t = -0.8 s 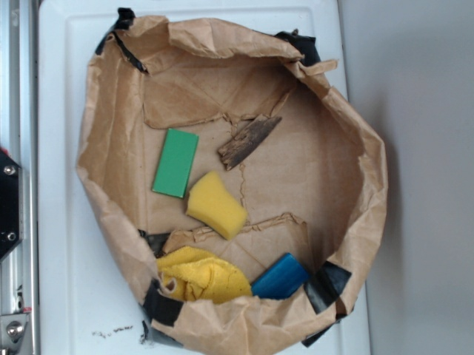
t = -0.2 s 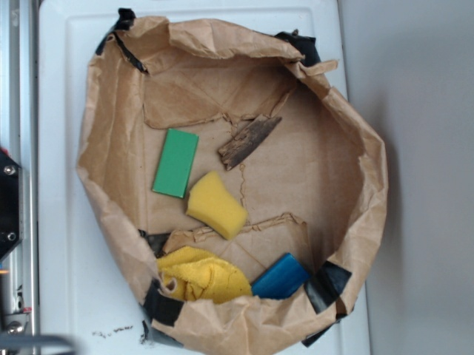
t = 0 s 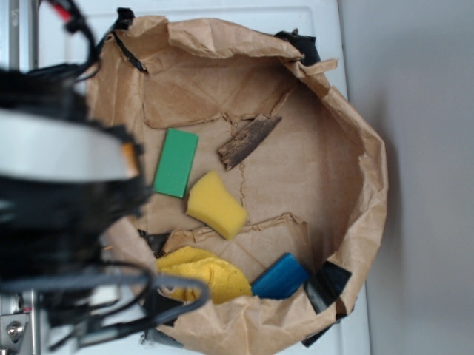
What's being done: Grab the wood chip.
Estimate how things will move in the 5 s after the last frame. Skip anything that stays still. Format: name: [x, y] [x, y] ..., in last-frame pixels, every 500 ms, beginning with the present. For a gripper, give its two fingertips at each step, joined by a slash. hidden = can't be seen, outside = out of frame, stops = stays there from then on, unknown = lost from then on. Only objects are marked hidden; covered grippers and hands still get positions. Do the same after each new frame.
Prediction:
robot's right gripper: [63, 162]/[83, 278] [92, 152]/[118, 263] [143, 154]/[173, 255] [257, 147]/[293, 219] [265, 117]/[301, 177] [272, 111]/[307, 171] [267, 101]/[305, 156] [262, 99]/[297, 154] [228, 85]/[261, 144] [221, 94]/[254, 153] [222, 100]/[258, 155]

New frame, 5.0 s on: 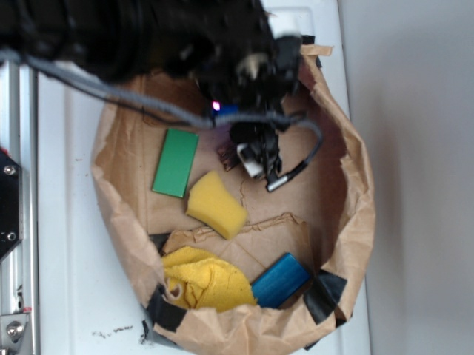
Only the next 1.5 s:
brown wood chip: [248, 142] [247, 139] [249, 140] [237, 150]
robot's right gripper: [222, 100]/[258, 155] [244, 113]/[279, 162] [258, 121]/[280, 152] [250, 131]/[272, 163]

